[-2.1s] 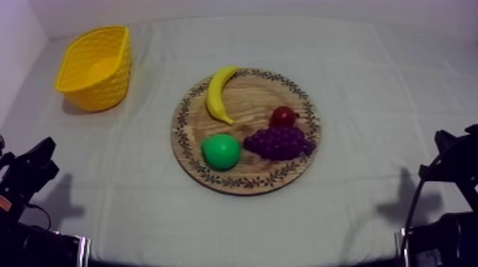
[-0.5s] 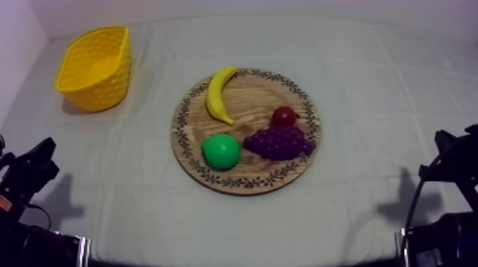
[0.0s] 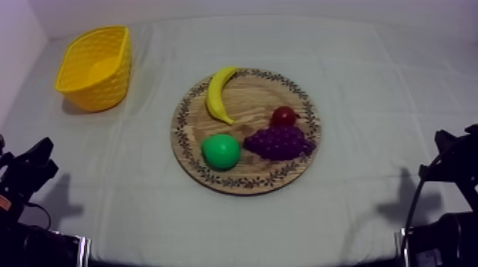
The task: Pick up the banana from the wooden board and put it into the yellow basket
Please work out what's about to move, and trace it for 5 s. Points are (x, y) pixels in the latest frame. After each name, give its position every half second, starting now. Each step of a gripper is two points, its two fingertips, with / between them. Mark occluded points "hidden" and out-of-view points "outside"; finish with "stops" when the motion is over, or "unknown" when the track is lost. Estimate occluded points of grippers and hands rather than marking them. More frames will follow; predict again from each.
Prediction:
robot's left gripper: (51, 143)/(51, 143) (63, 122)/(63, 122) (77, 33)/(77, 33) (165, 18)/(165, 18) (199, 48)/(199, 48) (195, 68)/(196, 67) (181, 81)/(206, 79) (185, 81)/(209, 79) (197, 82)/(218, 81) (204, 87)/(227, 88) (197, 95)/(223, 95)

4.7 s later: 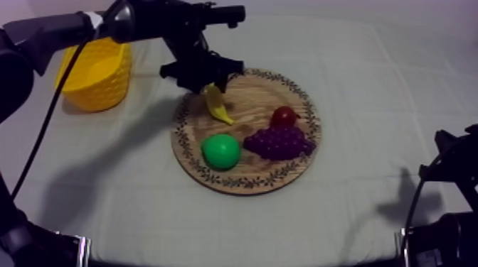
yellow banana: (217, 95) (216, 95) (214, 94) (176, 61) (115, 44) (90, 54) (90, 61) (94, 65) (100, 70) stops
robot's left gripper: (199, 92)/(226, 93) (203, 94)/(227, 95) (209, 90)/(225, 93) (175, 59)/(192, 61) (101, 37)/(117, 35) (81, 57)/(95, 54) (87, 64)/(101, 61) (88, 64)/(103, 61) (89, 62)/(103, 60) (91, 64)/(91, 64) (68, 105)/(69, 105)

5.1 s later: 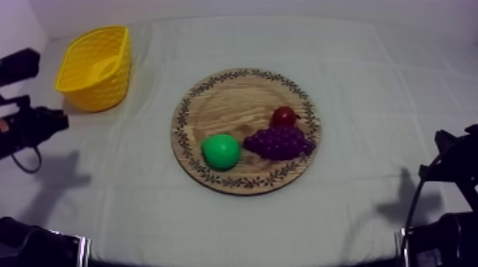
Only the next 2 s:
robot's left gripper: (63, 116)/(65, 115) (52, 148)/(52, 148) (48, 146)/(49, 146) (46, 140)/(47, 140) (46, 140)/(47, 140)

